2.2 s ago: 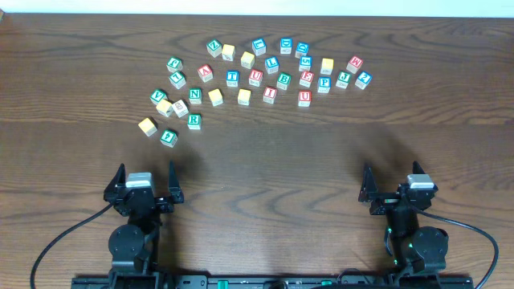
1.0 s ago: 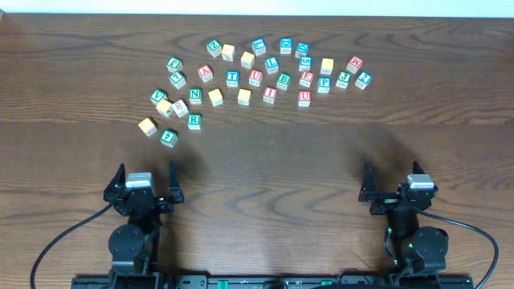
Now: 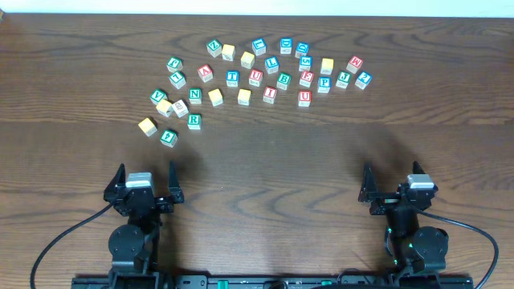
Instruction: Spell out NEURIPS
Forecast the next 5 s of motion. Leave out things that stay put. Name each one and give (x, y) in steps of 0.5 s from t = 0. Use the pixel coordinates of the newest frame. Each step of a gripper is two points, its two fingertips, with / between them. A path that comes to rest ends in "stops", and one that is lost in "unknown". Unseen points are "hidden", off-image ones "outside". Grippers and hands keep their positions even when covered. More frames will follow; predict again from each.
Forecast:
robot's left gripper: (125, 166)/(169, 162) (125, 166)/(169, 162) (125, 166)/(169, 162) (125, 166)/(169, 162) (125, 166)/(169, 162) (125, 166)/(170, 163) (124, 148)/(170, 147) (135, 115)/(179, 118) (152, 80)/(193, 82) (170, 84)/(197, 83) (181, 90)/(200, 90)

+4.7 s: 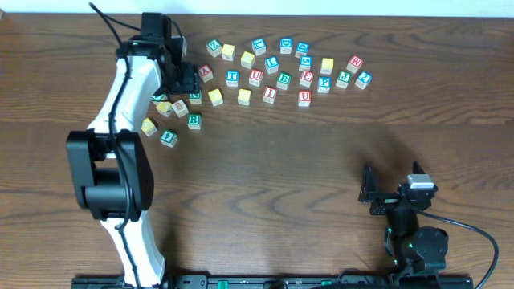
robot's left gripper: (173, 86)/(197, 85) (180, 87)/(199, 87) (185, 87)/(203, 87) (184, 91)/(202, 91) (185, 93)/(201, 93) (188, 95)/(201, 95) (191, 96)/(199, 96) (182, 85)/(192, 85) (216, 121)/(226, 122) (237, 134)/(246, 134) (237, 130)/(246, 130)

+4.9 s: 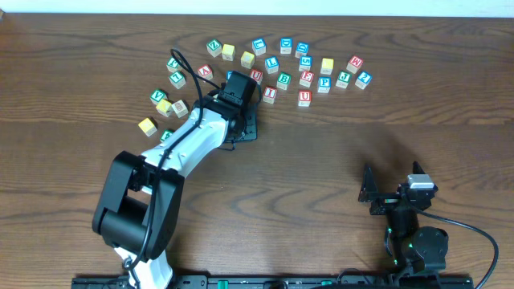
robot's left gripper: (237, 131)/(246, 130) (237, 131)/(246, 131) (238, 138)/(246, 137) (234, 134)/(243, 133) (240, 134)/(249, 134) (237, 134)/(253, 135) (237, 134)/(253, 135) (237, 134)/(253, 135) (239, 117)/(257, 119) (181, 96)/(221, 91) (170, 96)/(211, 90)

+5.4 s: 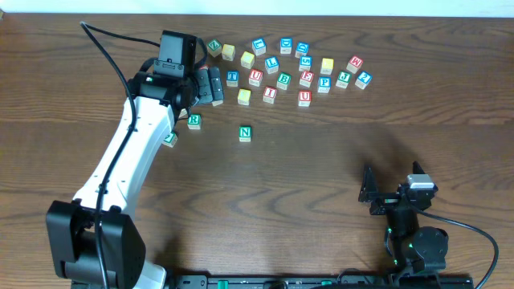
robot's left gripper: (176, 89)/(214, 83) (183, 83)/(222, 78) (187, 84)/(224, 79) (190, 80)/(227, 76) (222, 82)/(257, 83) (232, 58)/(268, 60) (281, 67)/(310, 78) (267, 71)/(296, 81) (188, 35)/(227, 38) (136, 48)/(175, 42) (137, 47)/(176, 41)
robot's right gripper: (367, 164)/(411, 162) (367, 164)/(411, 162) (367, 164)/(411, 162) (367, 164)/(411, 162) (367, 164)/(411, 162) (367, 164)/(411, 162) (367, 164)/(411, 162) (367, 164)/(411, 162) (366, 163)/(410, 161) (358, 153)/(401, 143) (327, 83)/(364, 73)

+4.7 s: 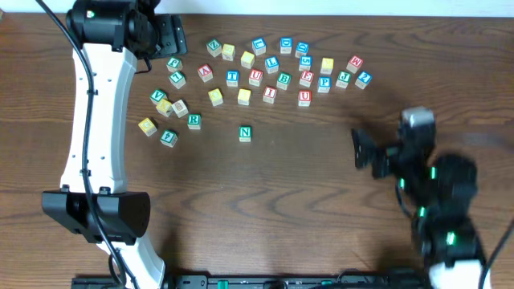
red E block: (306, 79) (306, 79) (306, 79) (306, 79) (306, 79) (306, 79) hidden hidden hidden hidden (293, 116)
robot's right gripper: (352, 127)/(395, 116) (308, 70)/(343, 62) (296, 57)/(329, 51) (285, 59)/(315, 60) (292, 66)/(314, 69) (297, 69)/(312, 72) (300, 75)/(314, 78) (306, 78)/(312, 79) (307, 74)/(314, 75) (302, 99)/(309, 99) (282, 132)/(288, 132)

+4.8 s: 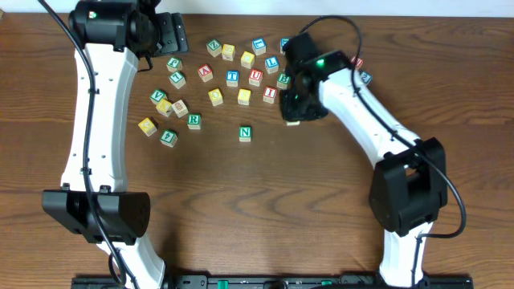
red E block: (293, 116) hidden hidden hidden hidden hidden hidden hidden (263, 134) stops
robot's right gripper: (288, 119)/(295, 118) (269, 145)/(276, 144) (263, 142)/(270, 141) (262, 137)/(269, 136) (260, 136)/(269, 135) (259, 136)/(269, 135) (255, 138)/(269, 137) (255, 139)/(270, 137) (273, 121)/(284, 120) (280, 127)/(285, 127) (280, 130)/(284, 130)

